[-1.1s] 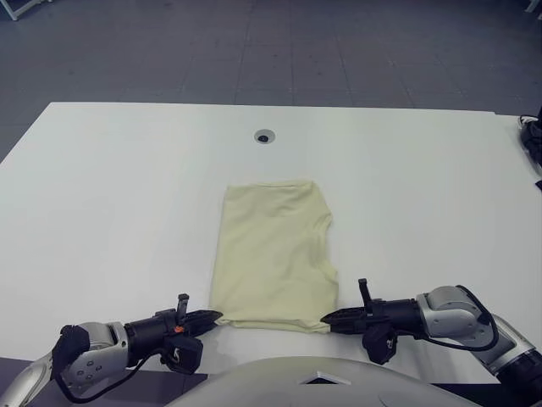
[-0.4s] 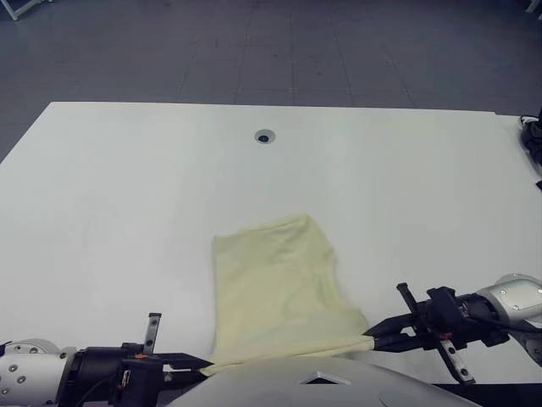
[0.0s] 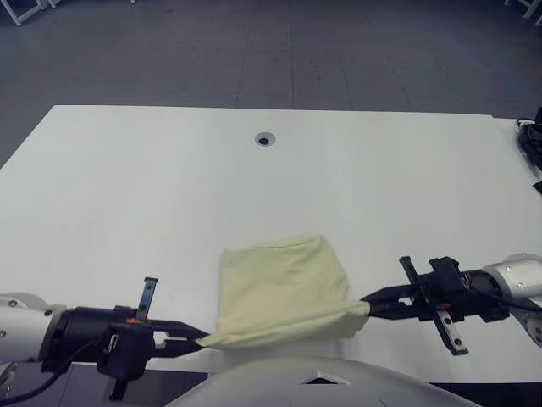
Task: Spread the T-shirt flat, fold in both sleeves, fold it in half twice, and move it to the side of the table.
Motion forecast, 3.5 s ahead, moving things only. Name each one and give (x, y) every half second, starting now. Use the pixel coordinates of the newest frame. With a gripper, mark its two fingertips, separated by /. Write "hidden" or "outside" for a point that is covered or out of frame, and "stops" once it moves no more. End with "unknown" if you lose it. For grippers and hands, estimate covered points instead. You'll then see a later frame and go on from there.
pale yellow T-shirt: (287, 295) (285, 267) (274, 259) (274, 259) (331, 252) (426, 238) (457, 243) (458, 244)
left gripper: (211, 335)/(206, 344) (232, 218)/(229, 224) (231, 193)/(235, 203) (141, 113)/(183, 126) (115, 99)/(175, 112) (132, 127)/(196, 140) (172, 147)/(230, 156) (184, 147)/(240, 153)
right gripper: (359, 300)/(363, 313) (348, 234)/(351, 243) (347, 213)/(344, 229) (281, 200)/(280, 238) (319, 203)/(336, 223) (426, 217)/(470, 192) (433, 182)/(493, 168) (390, 122)/(460, 107)

